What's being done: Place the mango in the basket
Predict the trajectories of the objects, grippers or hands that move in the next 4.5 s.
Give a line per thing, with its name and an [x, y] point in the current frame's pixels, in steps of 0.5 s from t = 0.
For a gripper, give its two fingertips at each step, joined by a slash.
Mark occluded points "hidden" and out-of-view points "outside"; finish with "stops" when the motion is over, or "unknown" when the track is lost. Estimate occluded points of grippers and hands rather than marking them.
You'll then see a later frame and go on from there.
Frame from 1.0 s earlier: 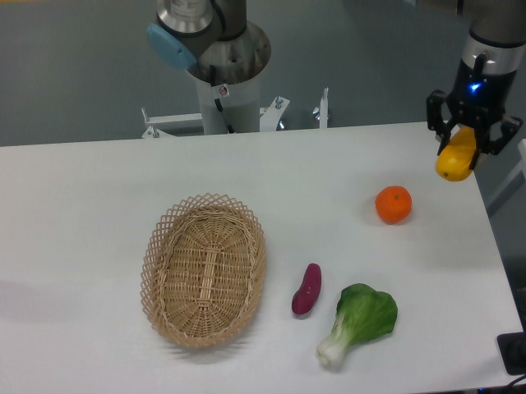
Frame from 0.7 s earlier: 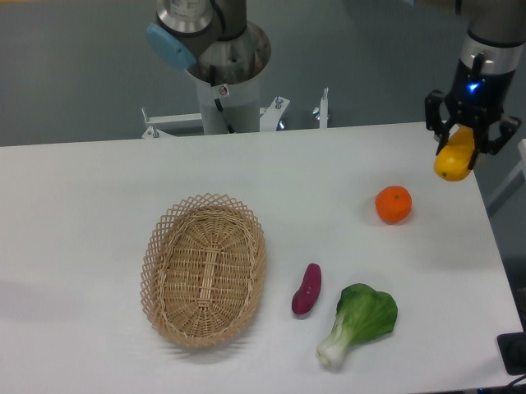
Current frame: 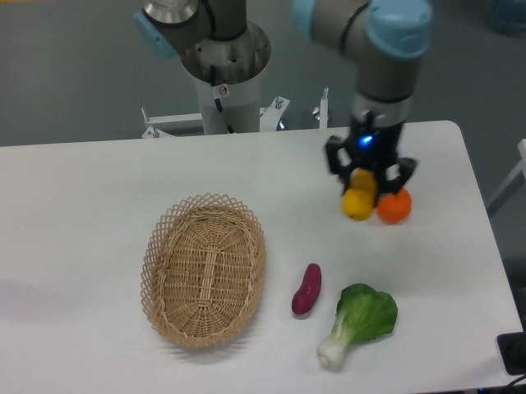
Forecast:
yellow mango: [360, 194] [284, 231] [216, 260] [201, 264] [196, 270] stops
gripper: [372, 219]/[343, 210] [298, 254]/[270, 246] [231, 279]/[204, 272] [205, 294]/[181, 286] [203, 297]/[178, 288] [228, 313]/[184, 300] [338, 287]/[287, 277] [426, 230]/[373, 216] [470, 189]/[421, 167] [487, 171]/[438, 147]

